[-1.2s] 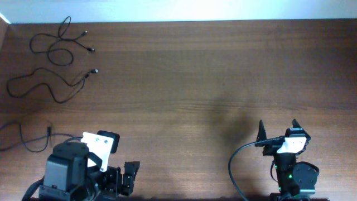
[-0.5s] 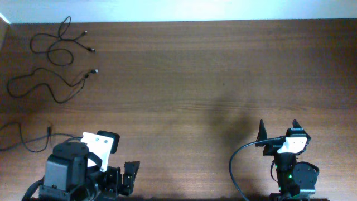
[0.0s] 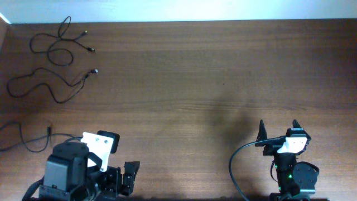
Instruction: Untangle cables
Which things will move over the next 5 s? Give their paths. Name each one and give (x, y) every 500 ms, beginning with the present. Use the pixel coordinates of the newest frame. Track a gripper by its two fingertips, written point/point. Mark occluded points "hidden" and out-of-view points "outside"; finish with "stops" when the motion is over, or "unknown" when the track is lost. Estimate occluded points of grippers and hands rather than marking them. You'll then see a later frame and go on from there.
robot's left gripper: (106, 156)/(138, 163) (106, 155)/(138, 163) (113, 137)/(143, 154) (103, 138)/(134, 148) (104, 125)/(135, 132) (102, 114)/(134, 118) (95, 118)/(127, 118) (93, 124)/(122, 120) stops

